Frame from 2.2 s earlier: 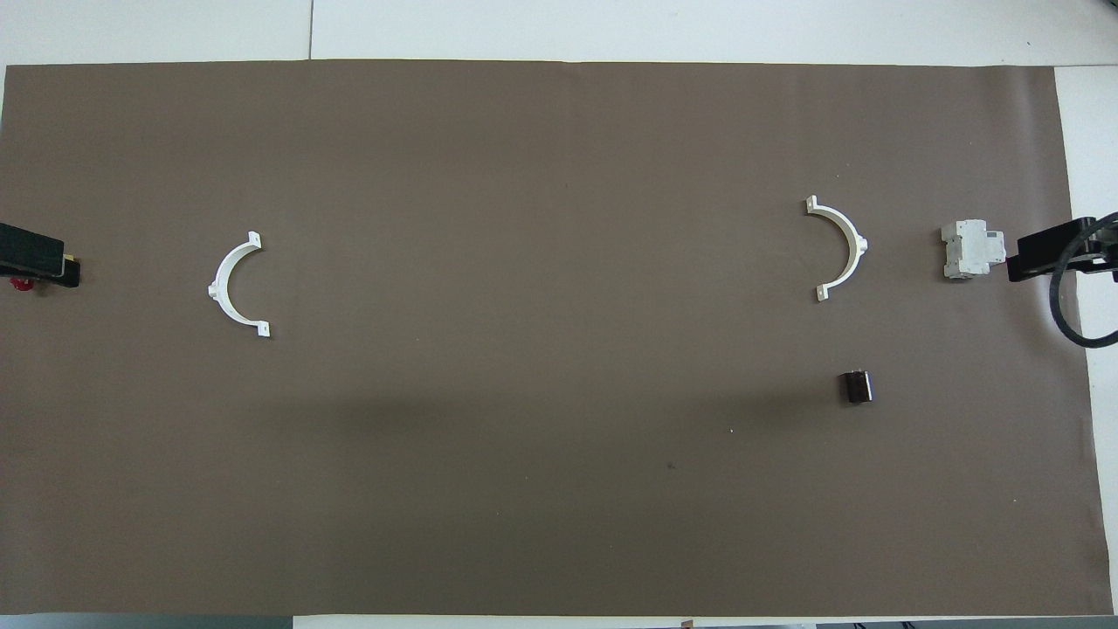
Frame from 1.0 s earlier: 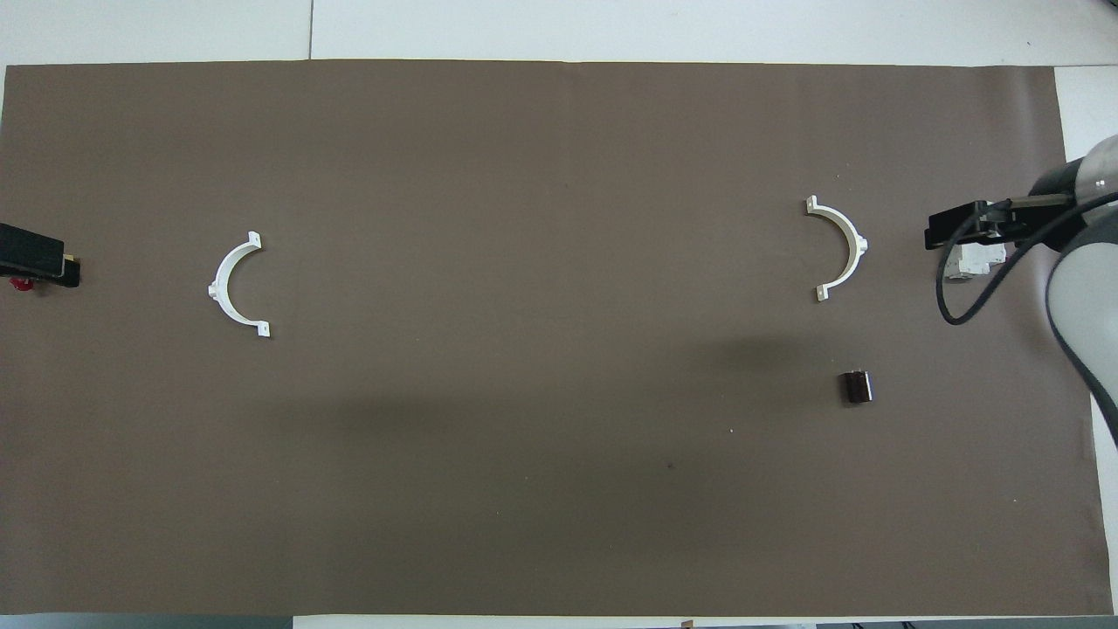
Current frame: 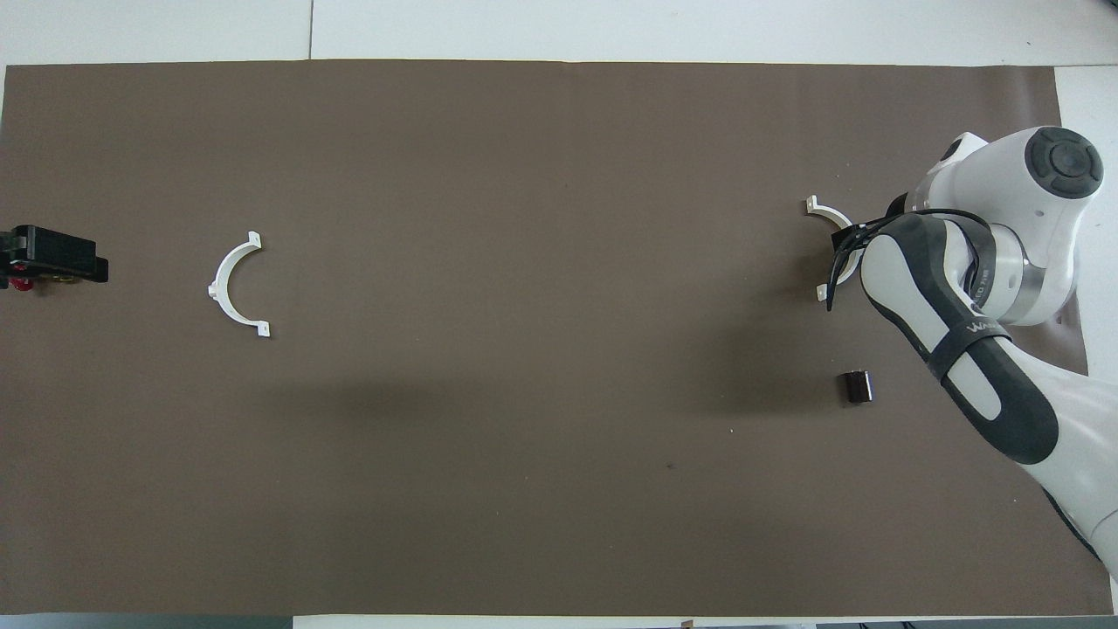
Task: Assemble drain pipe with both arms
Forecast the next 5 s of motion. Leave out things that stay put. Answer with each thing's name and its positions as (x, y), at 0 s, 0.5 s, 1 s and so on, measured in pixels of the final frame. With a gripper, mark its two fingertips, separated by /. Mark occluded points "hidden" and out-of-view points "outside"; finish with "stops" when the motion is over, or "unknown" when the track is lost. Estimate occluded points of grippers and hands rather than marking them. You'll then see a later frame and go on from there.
white half-ring pipe clamp: (239, 285) (239, 285) (239, 285) (239, 285) (239, 285) (239, 281) (232, 263) (295, 244) (381, 241) (465, 253) (511, 266)
white half-ring pipe clamp: (837, 248) (837, 248) (830, 245) (783, 234) (671, 246) (629, 269) (601, 289) (595, 296) stops
robot's left gripper: (96, 270)/(2, 277) (179, 270)/(103, 276) (228, 266)/(162, 272) (235, 280)/(179, 286) (236, 284)/(195, 288) (226, 283)/(212, 284) (215, 263)/(201, 264) (267, 229)/(251, 228) (362, 234)/(347, 234) (459, 249)/(445, 248) (501, 260)/(487, 259)
robot's right gripper: (893, 233)/(841, 244) (879, 239)/(843, 246) (863, 241)/(851, 244) (807, 222)/(794, 223) (683, 245)/(670, 245) (657, 263)/(643, 264) (624, 285)/(611, 285) (620, 291)/(608, 292) (646, 271)/(604, 274) (845, 235)/(769, 226) (1027, 258)/(935, 253)

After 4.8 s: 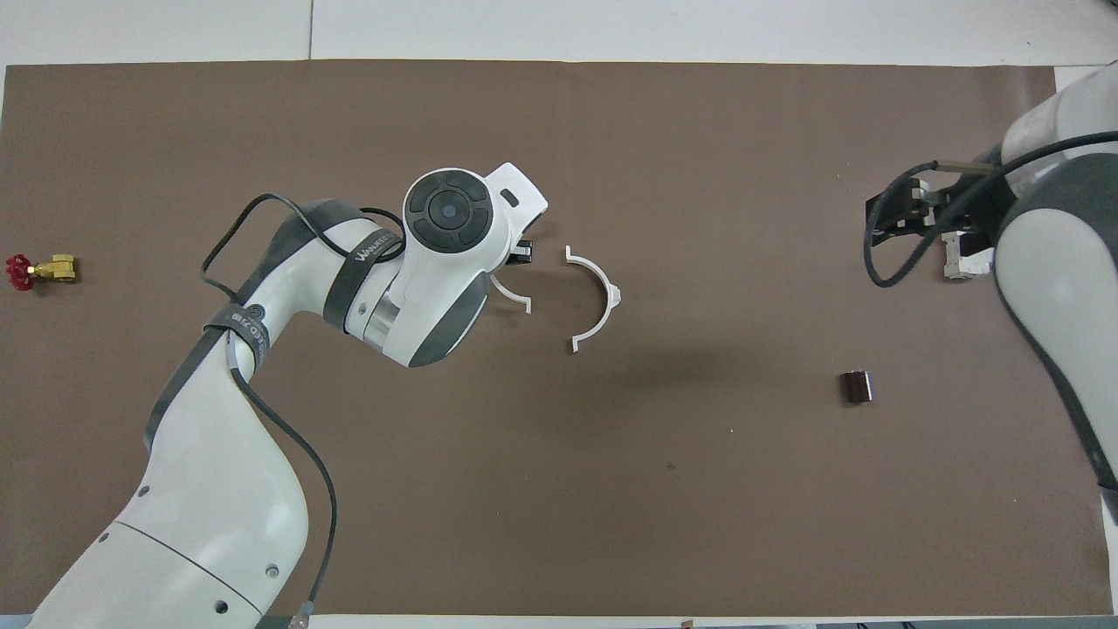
white half-ring pipe clamp: (501, 260) (520, 278) (531, 295) (535, 295) (541, 294) stops
robot's left gripper: (490, 255)/(476, 254) (514, 272)/(500, 271) (521, 289)/(508, 288) (524, 290)/(511, 289) (528, 288)/(515, 288) (531, 293)/(517, 293) (549, 289)/(504, 288) (535, 274)/(472, 276) (384, 242)/(313, 254) (218, 258)/(136, 265) (98, 244)/(3, 254)
robot's right gripper: (963, 245)/(875, 236) (1047, 268)/(954, 267) (1088, 292)/(990, 291) (1084, 296)/(988, 296) (1095, 293)/(998, 291) (1094, 293)/(998, 291) (1094, 293)/(998, 291) (1090, 292)/(994, 291) (1091, 292)/(995, 290) (1094, 288)/(997, 287) (1105, 281)/(1006, 279)

